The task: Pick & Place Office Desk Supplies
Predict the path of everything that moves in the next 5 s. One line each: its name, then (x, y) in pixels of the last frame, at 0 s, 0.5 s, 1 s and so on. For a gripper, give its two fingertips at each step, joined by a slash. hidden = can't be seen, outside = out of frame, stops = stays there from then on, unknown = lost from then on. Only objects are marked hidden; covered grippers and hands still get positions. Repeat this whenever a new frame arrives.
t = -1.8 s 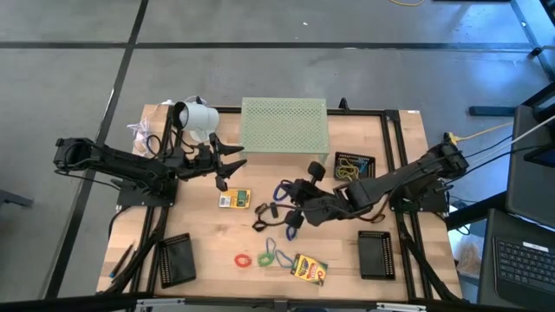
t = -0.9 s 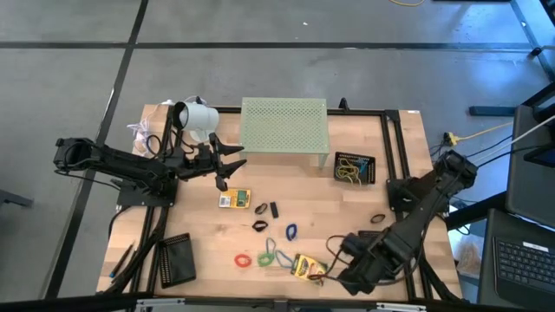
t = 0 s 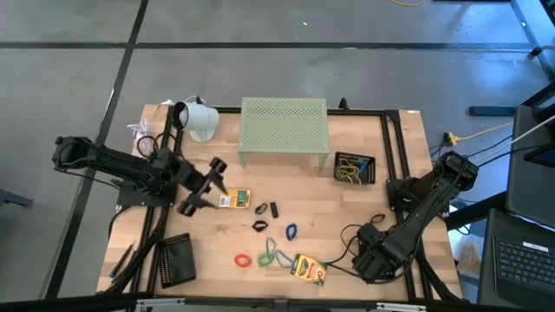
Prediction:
dark blue hair tie: (291, 231) (291, 231) (291, 231) (291, 231) (291, 231) (291, 231) (291, 231) (290, 231) (284, 217) (279, 202) (277, 196)
robot's left gripper: (228, 196)/(219, 208) (229, 195)/(222, 209) (252, 182)/(249, 194) (254, 193)/(248, 205) (254, 192)/(249, 204) stops
robot's right gripper: (379, 254)/(381, 253) (376, 256)/(384, 250) (352, 245)/(357, 237) (310, 238)/(311, 228) (297, 233)/(297, 223) (293, 238)/(292, 229) (291, 241)/(289, 232) (290, 237)/(290, 234) (283, 221)/(283, 218) (281, 184)/(282, 183) (275, 199)/(275, 197)

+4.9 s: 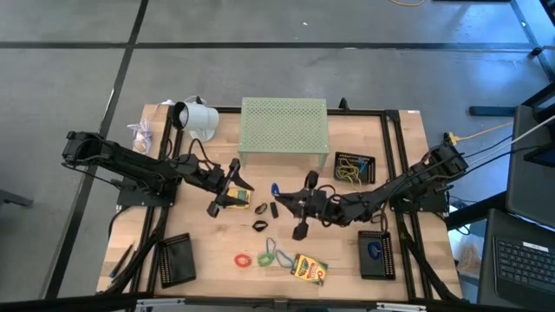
dark blue hair tie: (275, 190) (283, 220) (319, 248) hidden (369, 263) stops
red hair tie: (243, 260) (243, 260) (243, 260) (243, 260) (243, 260) (243, 260) (243, 260) (243, 260) (244, 259) (246, 258) (254, 242)
robot's left gripper: (255, 191)/(249, 203) (257, 182)/(253, 194) (257, 182)/(253, 194) (257, 183)/(254, 195) (257, 182)/(254, 194) (254, 196)/(249, 208) (255, 217)/(249, 232) (248, 250)/(239, 264) (249, 253)/(240, 265) (248, 255)/(244, 261) (257, 239)/(256, 240)
robot's right gripper: (275, 196)/(276, 195) (277, 218)/(277, 216) (315, 247)/(316, 247) (371, 266)/(372, 265) (369, 261)/(375, 258) (343, 258)/(348, 254) (328, 245)/(331, 237) (327, 243)/(330, 235) (325, 238)/(328, 230) (324, 237)/(327, 230) (318, 230)/(321, 222)

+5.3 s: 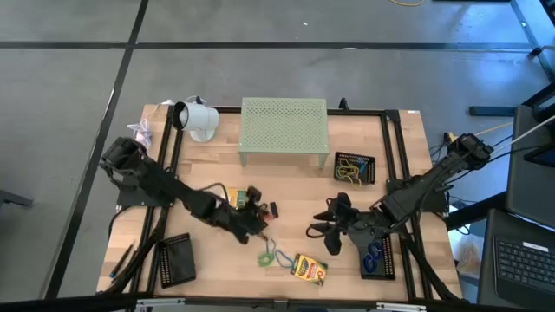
red hair tie: (266, 218) (279, 200) (285, 196) (285, 199) (285, 200) (285, 201) (286, 200) (297, 209) (326, 245) hidden hidden
robot's left gripper: (269, 213)/(268, 214) (286, 192)/(286, 194) (287, 192)/(287, 194) (290, 200)/(290, 202) (290, 201)/(290, 203) (290, 201)/(290, 203) (290, 198)/(290, 206) (286, 185)/(288, 199) stops
robot's right gripper: (311, 226)/(314, 218) (306, 216)/(308, 208) (301, 219)/(301, 208) (295, 208)/(297, 197) (289, 206)/(291, 197) (290, 200)/(290, 199) (290, 199)/(290, 199) (297, 209)/(297, 208) (331, 247)/(332, 246) (363, 253)/(363, 252) (377, 247)/(378, 246)

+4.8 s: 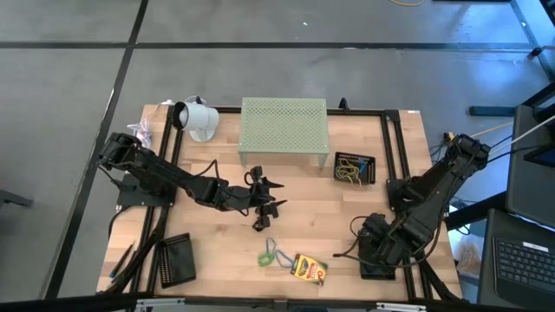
green hair tie: (265, 259) (265, 259) (265, 259) (265, 259) (265, 259) (265, 259) (267, 258) (269, 256) (271, 253) (275, 247) (282, 238)
robot's left gripper: (284, 187)/(286, 200) (284, 187)/(286, 200) (278, 208)/(276, 220) (262, 234)/(255, 244) (266, 253)/(258, 263) (261, 263)/(251, 274) (267, 263)/(258, 273) (269, 257)/(262, 267) (268, 258)/(266, 260) (277, 244)/(277, 246) (288, 232)/(288, 234)
robot's right gripper: (377, 247)/(377, 247) (375, 248)/(380, 244) (364, 242)/(371, 237) (350, 229)/(355, 223) (342, 223)/(347, 217) (337, 220)/(342, 214) (332, 219)/(338, 213) (332, 219)/(337, 213) (332, 219)/(337, 213) (331, 216)/(336, 210) (330, 212)/(335, 206)

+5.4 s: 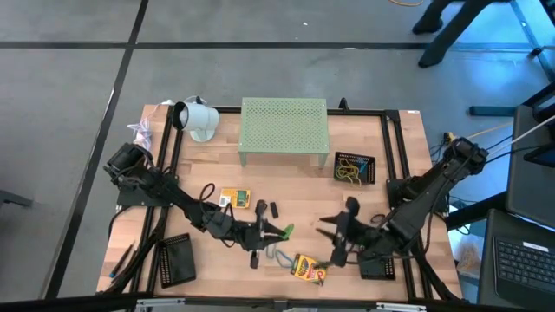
green hair tie: (287, 231) (286, 238) (285, 245) (287, 244) (289, 242) (291, 241) (292, 239) (307, 256) hidden hidden hidden
robot's left gripper: (288, 236)/(288, 238) (286, 250)/(286, 252) (286, 250)/(286, 252) (286, 250)/(286, 252) (289, 243)/(288, 245) (289, 242)/(288, 247) (290, 226)/(288, 240) (287, 224)/(285, 237) (286, 224)/(285, 237) (286, 224)/(285, 237) (277, 227)/(275, 239)
robot's right gripper: (317, 228)/(320, 219) (300, 229)/(304, 217) (291, 246)/(291, 227) (289, 246)/(288, 231) (289, 248)/(288, 237) (288, 243)/(288, 242) (295, 244)/(294, 242) (320, 261)/(320, 260) (370, 269)/(371, 268) (376, 258)/(379, 256) (363, 254)/(373, 246)

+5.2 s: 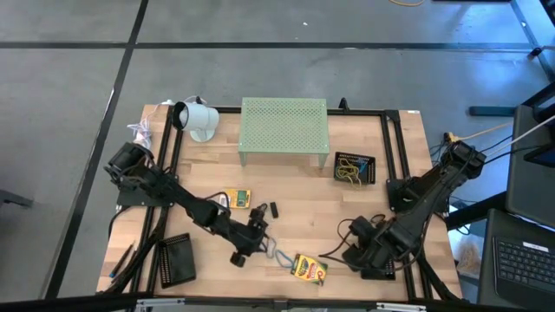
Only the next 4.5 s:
light blue hair tie: (271, 249) (271, 249) (271, 249) (271, 249) (277, 236) (283, 224) (283, 230) (285, 231) (290, 224) (290, 225)
robot's left gripper: (269, 239)/(264, 250) (270, 253)/(262, 263) (273, 247)/(267, 256) (270, 252)/(270, 252) (278, 240)/(278, 240) (284, 230)/(284, 230) (284, 236)/(284, 236) (286, 237)/(286, 237) (290, 228)/(290, 229) (290, 227)/(290, 227)
robot's right gripper: (353, 252)/(363, 244) (338, 246)/(347, 236) (336, 244)/(345, 235) (334, 242)/(343, 232) (321, 225)/(329, 216) (304, 230)/(310, 216) (302, 239)/(304, 222) (292, 232)/(293, 220) (288, 234)/(287, 220) (287, 226)/(287, 225)

